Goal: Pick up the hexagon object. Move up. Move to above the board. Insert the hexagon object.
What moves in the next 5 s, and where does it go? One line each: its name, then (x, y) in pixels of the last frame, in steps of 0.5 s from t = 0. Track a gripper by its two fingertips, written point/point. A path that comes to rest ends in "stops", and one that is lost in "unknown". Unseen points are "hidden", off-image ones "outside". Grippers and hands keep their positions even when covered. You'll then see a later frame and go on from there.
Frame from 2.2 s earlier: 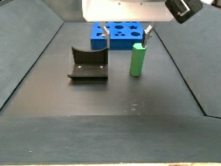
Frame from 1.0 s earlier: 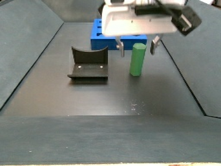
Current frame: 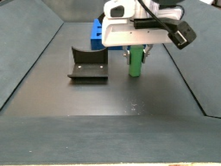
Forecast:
green hexagonal peg: (136, 60) (136, 61) (134, 58) (134, 56) (129, 49) (119, 36) (111, 23) (109, 13) (108, 6) (111, 2) (115, 0)
gripper: (131, 63)/(142, 62) (130, 63)/(142, 62) (129, 60)/(140, 60) (129, 59)/(140, 58) (121, 50)/(132, 50) (111, 37)/(123, 37) (105, 25)/(117, 24) (102, 14)/(115, 14) (101, 6)/(115, 6) outside outside

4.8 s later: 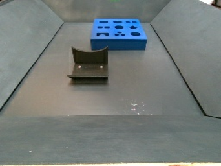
green hexagonal peg: (115, 0) hidden hidden hidden hidden (135, 4) (135, 11) (136, 16) (137, 21) (137, 23) (138, 26)
gripper: outside outside outside outside outside (130, 6)/(140, 5) (131, 14)/(140, 14) (132, 19)/(140, 20) (133, 23)/(142, 24) (134, 22)/(143, 24) (135, 29)/(142, 31)

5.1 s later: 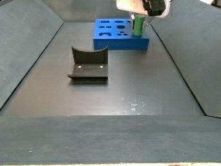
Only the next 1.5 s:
gripper: (135, 29)/(142, 31) (136, 31)/(143, 33) (136, 32)/(144, 34) (137, 33)/(145, 35)

